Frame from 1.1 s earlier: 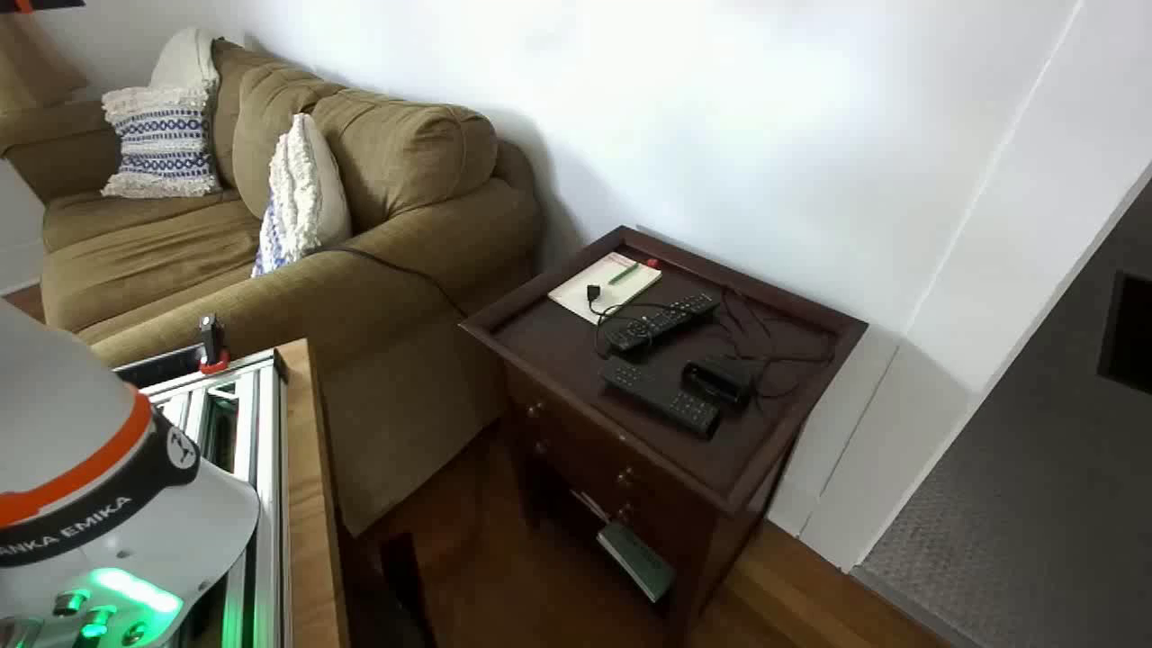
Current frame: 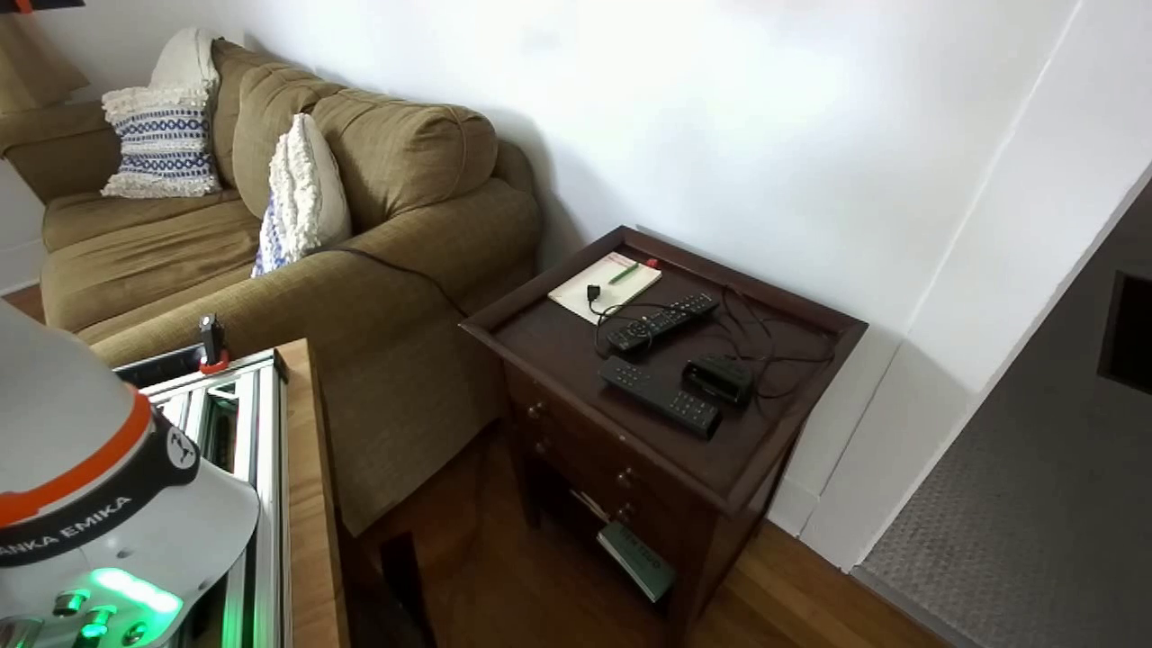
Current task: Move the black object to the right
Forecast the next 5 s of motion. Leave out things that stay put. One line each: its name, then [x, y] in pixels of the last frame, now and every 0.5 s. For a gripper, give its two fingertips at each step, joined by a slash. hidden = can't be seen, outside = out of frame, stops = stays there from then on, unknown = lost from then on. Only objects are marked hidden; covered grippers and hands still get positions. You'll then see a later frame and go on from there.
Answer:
gripper: outside [504, 61]/[476, 49] [591, 155]/[569, 125] [648, 233]/[629, 198] [647, 267]/[634, 230] [644, 274]/[630, 237] [659, 312]/[644, 275] [696, 329]/[689, 313] [700, 337]/[700, 337] [709, 344]/[709, 344] [712, 353]/[712, 352]

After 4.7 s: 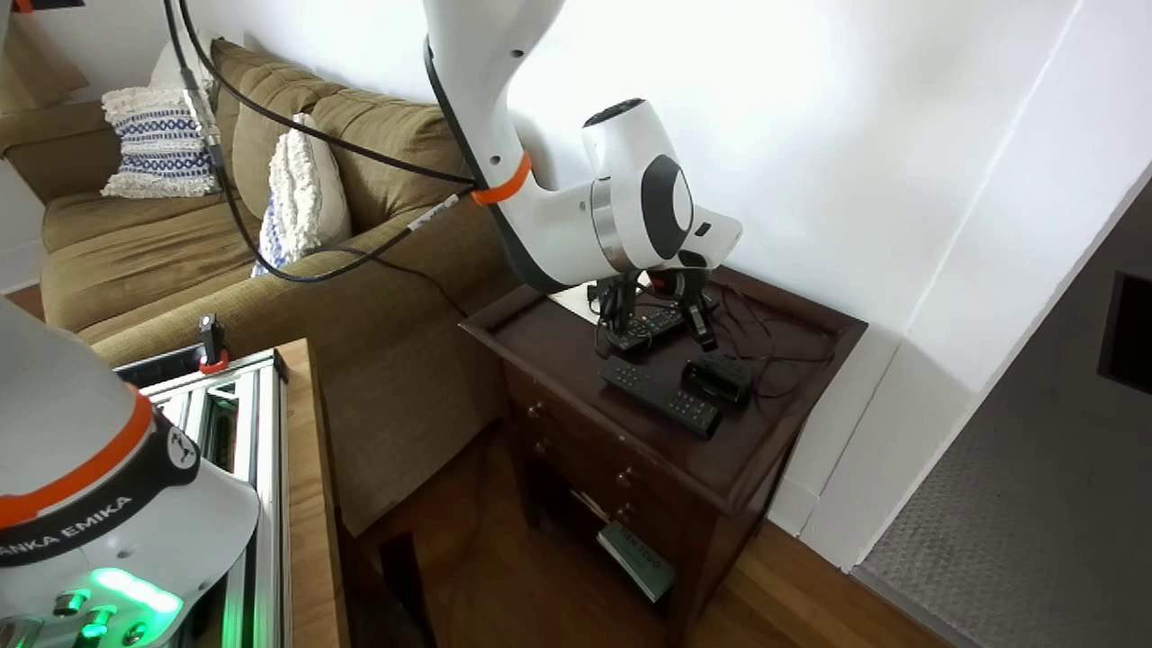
gripper: [710, 347]/[710, 346] [713, 354]/[713, 353] [713, 349]/[713, 349] [717, 348]/[717, 348] [716, 349]/[716, 349] [718, 352]/[718, 352] [724, 360]/[724, 359] [721, 358]/[721, 357] [701, 329]/[701, 328] [694, 307]/[684, 289] [684, 276]/[668, 244]

